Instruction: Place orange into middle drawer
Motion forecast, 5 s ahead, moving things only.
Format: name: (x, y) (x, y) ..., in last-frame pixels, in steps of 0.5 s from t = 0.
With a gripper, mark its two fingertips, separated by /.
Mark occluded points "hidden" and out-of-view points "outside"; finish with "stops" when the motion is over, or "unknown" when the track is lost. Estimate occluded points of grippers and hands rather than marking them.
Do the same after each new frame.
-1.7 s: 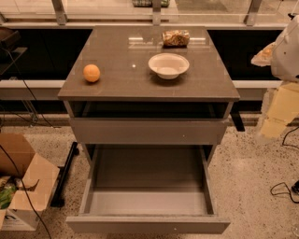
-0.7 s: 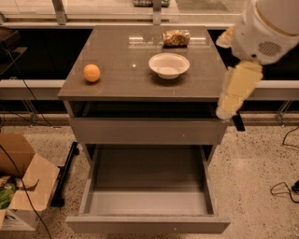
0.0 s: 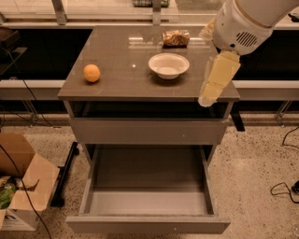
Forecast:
robot gripper with yellow fingers: (205, 104)/(203, 93) (182, 102)/(180, 92) (159, 101)/(158, 91) (139, 99)/(139, 89) (128, 98)/(128, 89) (122, 99)/(122, 90) (108, 97)/(109, 86) (98, 93)/(98, 82) (90, 89)/(92, 77) (87, 86)/(89, 72) (91, 82)/(92, 68)

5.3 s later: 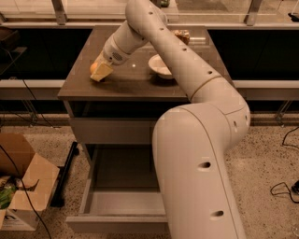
orange: (98, 70) (107, 61) (114, 55) (122, 94) (131, 133) (133, 153) (132, 151) (137, 158) (143, 168) (148, 176) (148, 179)
robot gripper with yellow fingers: (93, 79)/(94, 65) (102, 72)/(103, 57) (108, 67)/(110, 50) (116, 106)/(119, 89) (124, 145)/(128, 128) (126, 163)/(129, 149) (125, 162)/(128, 148) (130, 169)/(134, 155) (136, 176)/(140, 164) (141, 184)/(144, 173) (142, 186)/(145, 176)

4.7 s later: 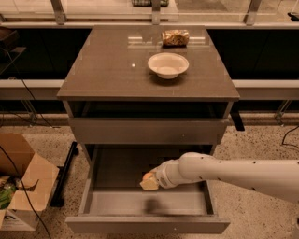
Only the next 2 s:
orange: (149, 179) (148, 179) (148, 181) (149, 185) (149, 190)
robot gripper with yellow fingers: (143, 186)/(145, 176) (141, 186)/(145, 176) (141, 189)/(144, 179) (142, 192)/(145, 183) (142, 196)/(145, 188)

